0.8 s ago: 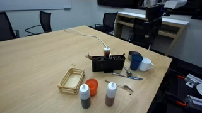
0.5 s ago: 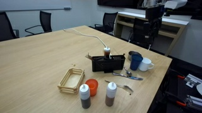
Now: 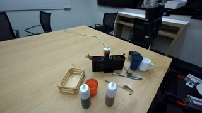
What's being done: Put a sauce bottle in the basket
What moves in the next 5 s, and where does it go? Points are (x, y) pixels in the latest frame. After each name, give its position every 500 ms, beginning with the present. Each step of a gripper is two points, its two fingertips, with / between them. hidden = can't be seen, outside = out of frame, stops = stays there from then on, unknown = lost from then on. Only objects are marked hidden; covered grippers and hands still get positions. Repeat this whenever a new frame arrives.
squeeze bottle with brown sauce: (111, 94) (111, 94) (111, 94) (111, 94) (111, 94) (111, 94) (111, 94) (110, 94) (110, 93) (110, 93) (106, 86)
gripper: (155, 37)/(148, 42) (151, 50)/(146, 57) (143, 69)/(140, 81) (139, 78)/(139, 91) (139, 78)/(139, 91) (132, 87)/(133, 105) (117, 83)/(113, 99) (115, 82)/(110, 97) (114, 85)/(109, 98) (112, 88)/(108, 96) (109, 81)/(104, 89)

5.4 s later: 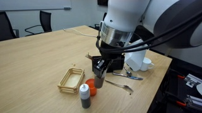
squeeze bottle with brown sauce: (101, 75) (90, 64) (81, 68) (74, 71) (73, 75) (73, 77) (73, 78) (75, 79) stops
gripper: (104, 70)/(98, 77) (94, 59)/(87, 64) (84, 62)/(78, 67) (78, 66)/(72, 71) (75, 69)/(70, 74) (76, 74)/(71, 80) (76, 76)/(71, 81) (79, 75)/(73, 82) (79, 74)/(70, 85) (70, 67)/(58, 79) (62, 61)/(40, 75)

